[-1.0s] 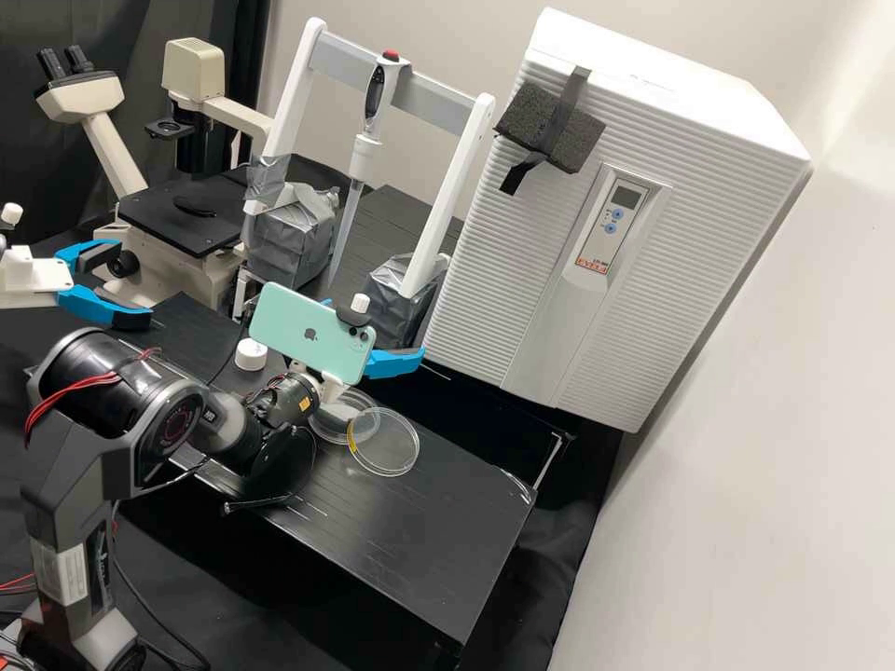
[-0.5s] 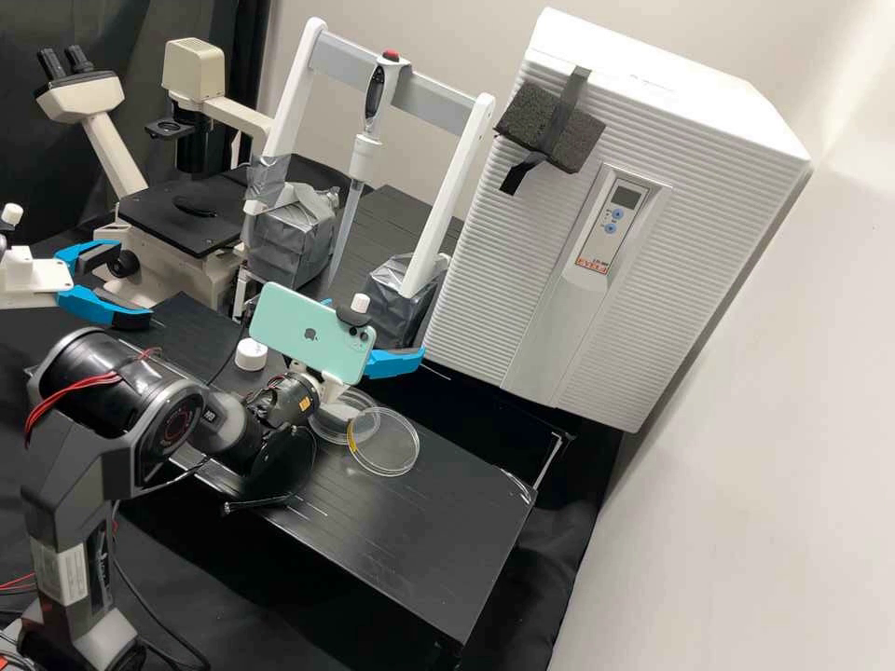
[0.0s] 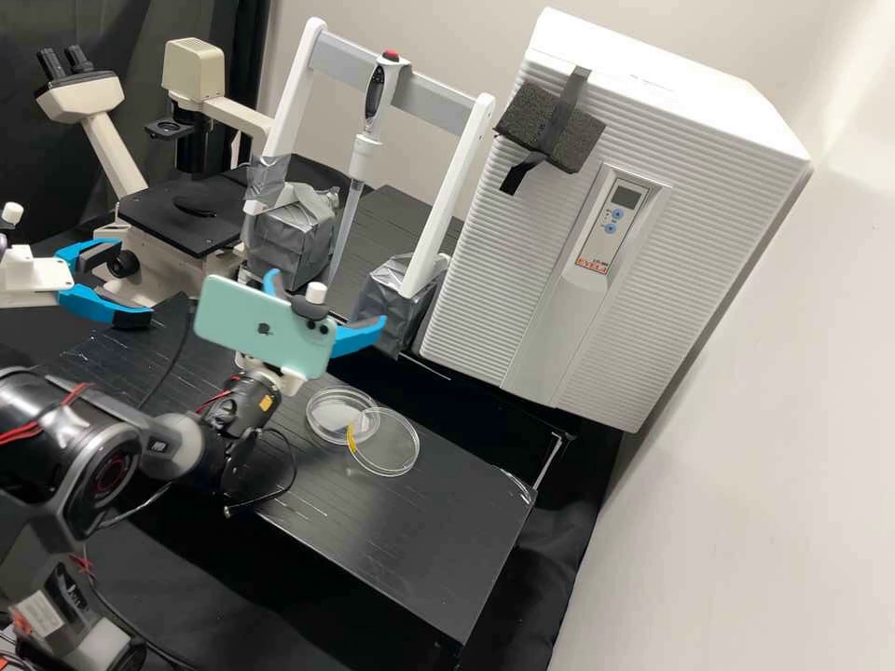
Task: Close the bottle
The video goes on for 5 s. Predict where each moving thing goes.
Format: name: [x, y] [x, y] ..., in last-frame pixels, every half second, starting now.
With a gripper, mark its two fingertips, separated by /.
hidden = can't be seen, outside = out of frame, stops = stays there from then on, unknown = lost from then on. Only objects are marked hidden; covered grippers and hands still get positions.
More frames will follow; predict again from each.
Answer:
robot's right gripper: [380, 324]/[262, 273] [323, 357]/[193, 318] [302, 369]/[190, 339] [258, 344]/[234, 340] [280, 350]/[257, 345] [280, 351]/[257, 346] [277, 350]/[255, 345] [279, 349]/[256, 344] [286, 321]/[264, 317] [309, 289]/[288, 283] [311, 305]/[290, 299]

